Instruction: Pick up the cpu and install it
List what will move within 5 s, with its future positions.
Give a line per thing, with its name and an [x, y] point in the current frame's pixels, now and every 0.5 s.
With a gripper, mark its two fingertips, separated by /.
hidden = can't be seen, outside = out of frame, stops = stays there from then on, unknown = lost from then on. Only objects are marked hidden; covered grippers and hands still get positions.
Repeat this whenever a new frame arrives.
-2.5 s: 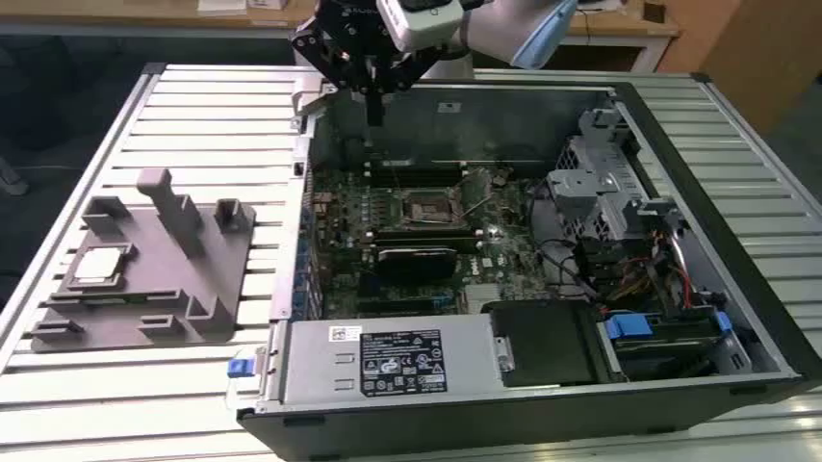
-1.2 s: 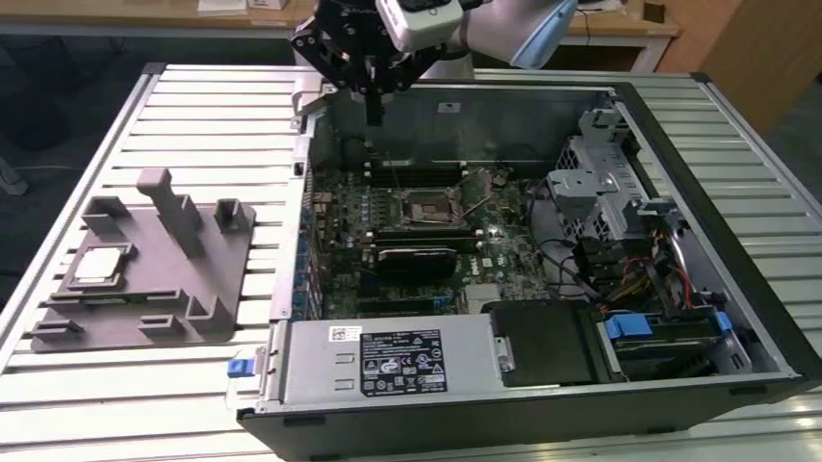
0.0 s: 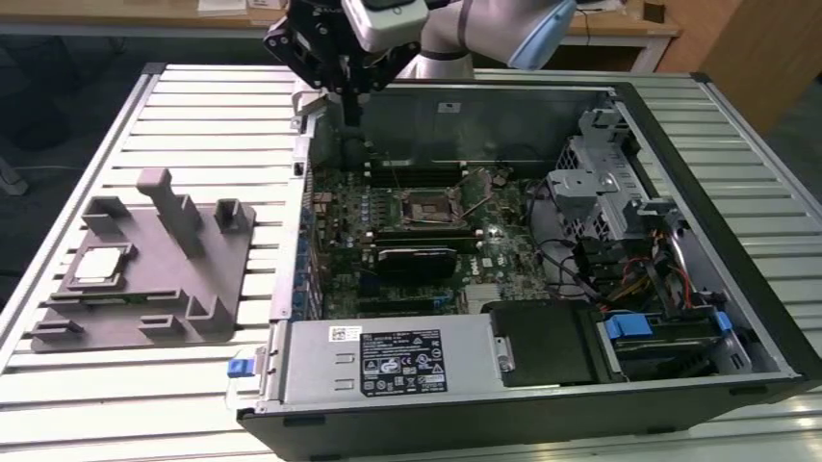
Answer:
gripper: [356, 127]/[356, 127] [342, 127]/[341, 127] [324, 127]/[323, 127] [305, 128]/[304, 128] [288, 128]/[287, 128] [270, 128]/[269, 128] [257, 128]/[256, 128] [244, 129]/[243, 129] [233, 130]/[233, 130] [217, 131]/[216, 131] [202, 133]/[201, 133]

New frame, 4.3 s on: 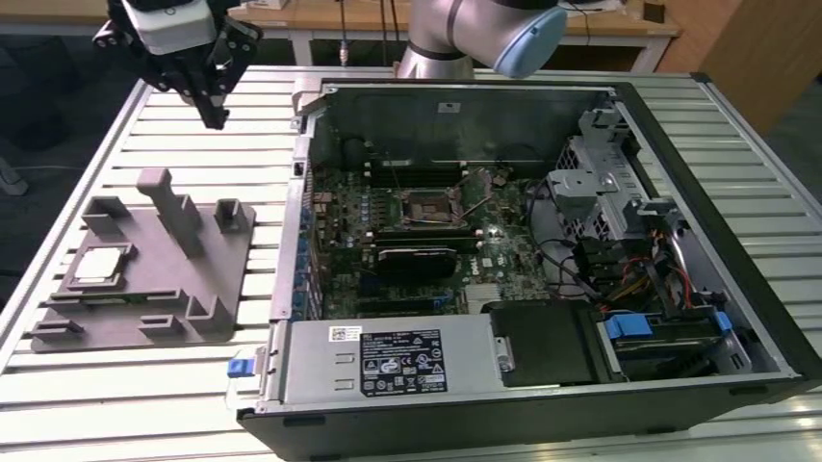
gripper: [222, 131]/[222, 131] [206, 132]/[205, 132] [195, 134]/[194, 133] [181, 134]/[180, 134] [166, 135]/[166, 135] [152, 136]/[151, 136] [137, 137]/[137, 136] [122, 137]/[121, 137] [106, 139]/[106, 139] [96, 141]/[95, 141] [89, 145]/[89, 145]

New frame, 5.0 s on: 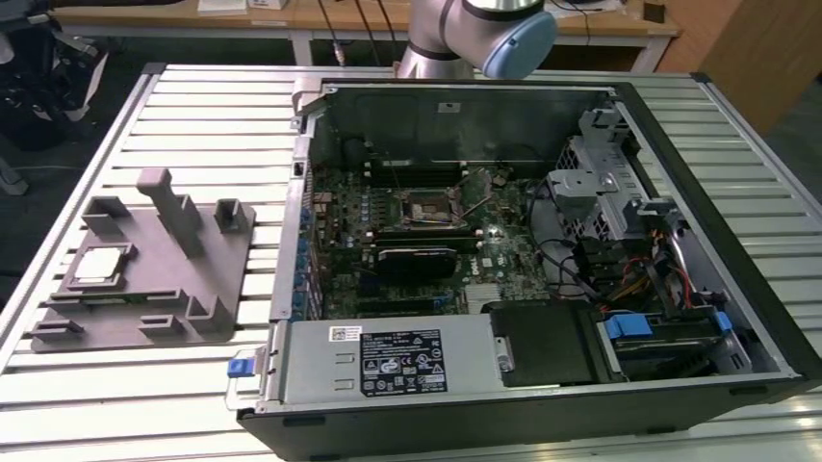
gripper: [89, 145]/[89, 145] [84, 149]/[84, 149] [81, 154]/[81, 154] [81, 161]/[80, 161] [83, 169]/[82, 169] [83, 172]/[83, 172] [84, 173]/[83, 173] [84, 173]/[83, 173] [84, 177]/[83, 177] [84, 183]/[83, 183] [83, 190]/[82, 190]

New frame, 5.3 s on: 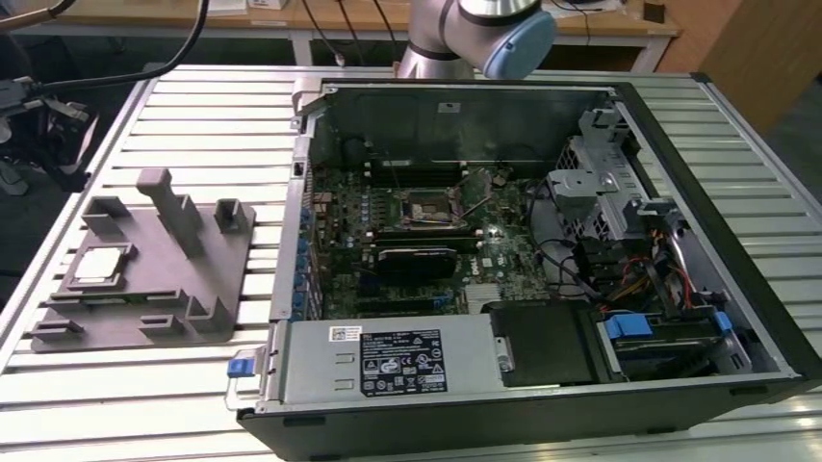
gripper: [82, 193]/[82, 193] [82, 199]/[82, 199] [83, 205]/[82, 205] [83, 210]/[83, 210] [84, 215]/[83, 215] [84, 218]/[83, 218] [84, 222]/[83, 222] [85, 227]/[84, 227] [87, 234]/[87, 234] [89, 240]/[89, 240] [91, 246]/[90, 246]

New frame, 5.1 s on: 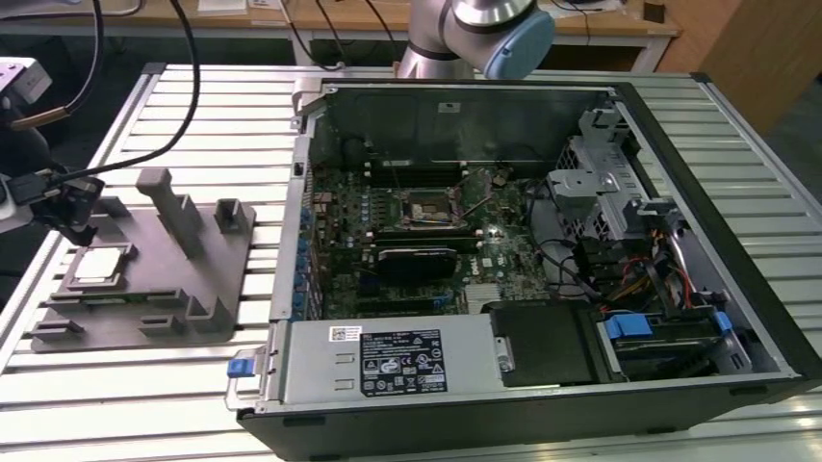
gripper: [91, 247]/[90, 247] [92, 252]/[91, 252] [93, 257]/[93, 257] [95, 261]/[95, 261] [96, 265]/[95, 265] [96, 268]/[96, 268] [97, 269]/[96, 269] [97, 269]/[96, 269] [97, 269]/[96, 269] [97, 269]/[96, 269] [107, 269]/[86, 268]

